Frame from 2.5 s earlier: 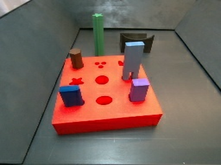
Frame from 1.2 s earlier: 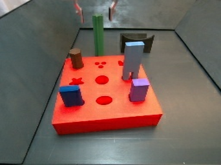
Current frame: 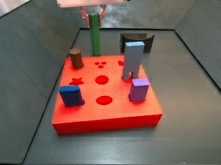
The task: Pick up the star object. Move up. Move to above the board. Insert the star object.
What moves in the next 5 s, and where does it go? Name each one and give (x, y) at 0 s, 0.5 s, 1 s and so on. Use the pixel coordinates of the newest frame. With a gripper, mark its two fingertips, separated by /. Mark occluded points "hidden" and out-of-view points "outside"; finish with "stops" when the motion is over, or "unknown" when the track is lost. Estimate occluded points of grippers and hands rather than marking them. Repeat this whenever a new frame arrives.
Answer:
green star peg: (95, 35) (94, 31) (93, 17) (94, 1) (96, 0) (95, 0) (99, 0) (102, 3) (97, 12) (88, 24) (79, 35)
gripper: (101, 26)/(90, 28) (100, 24)/(89, 25) (99, 8)/(88, 9) outside outside outside outside outside outside (98, 7)/(77, 6) (88, 26)/(68, 26)

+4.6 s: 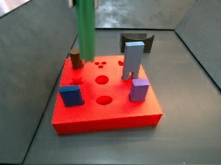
green star peg: (86, 27) (78, 37) (72, 45) (71, 48) (72, 49) (75, 50) (75, 52) (74, 53) (76, 53) (73, 52) (72, 52)
gripper: (97, 8)/(76, 7) (88, 26)/(68, 26) (81, 35)/(63, 37) (79, 38)/(61, 41) (83, 37)/(65, 40) (84, 38)/(66, 41) (84, 42)/(66, 45) (83, 42)/(66, 45) (85, 42)/(68, 45) (82, 41)/(64, 43) (81, 42)/(63, 44)

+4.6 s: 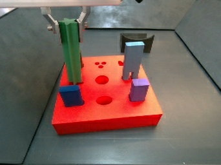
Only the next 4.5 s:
green star peg: (72, 52) (72, 52) (71, 53) (71, 53) (70, 53) (68, 53) (73, 59) (79, 66) (82, 71) (85, 75)
red board with holes: (105, 92) (105, 92) (105, 92) (105, 92) (105, 92) (103, 92) (104, 93) (107, 96) (110, 99) (113, 101)
brown hexagonal peg: (76, 59) (76, 59) (76, 59) (76, 59) (76, 59) (75, 59) hidden hidden hidden (92, 61)
dark blue oval peg: (71, 96) (71, 96) (71, 96) (71, 96) (71, 96) (68, 96) (69, 97) (71, 98) (73, 99) (75, 100)
light blue two-pronged peg: (133, 60) (133, 60) (133, 60) (133, 60) (133, 60) (131, 61) (133, 62) (138, 65) (143, 69) (148, 72)
purple rectangular peg: (139, 90) (139, 90) (139, 90) (139, 90) (139, 90) (136, 90) (138, 93) (141, 97) (144, 102) (147, 106)
gripper: (81, 41)/(63, 43) (81, 42)/(63, 44) (81, 43)/(62, 45) (81, 43)/(63, 45) (80, 43)/(61, 45) (76, 43)/(57, 45) (80, 46)/(62, 48) (88, 59)/(71, 61) (94, 67)/(77, 68) (91, 65)/(75, 68)

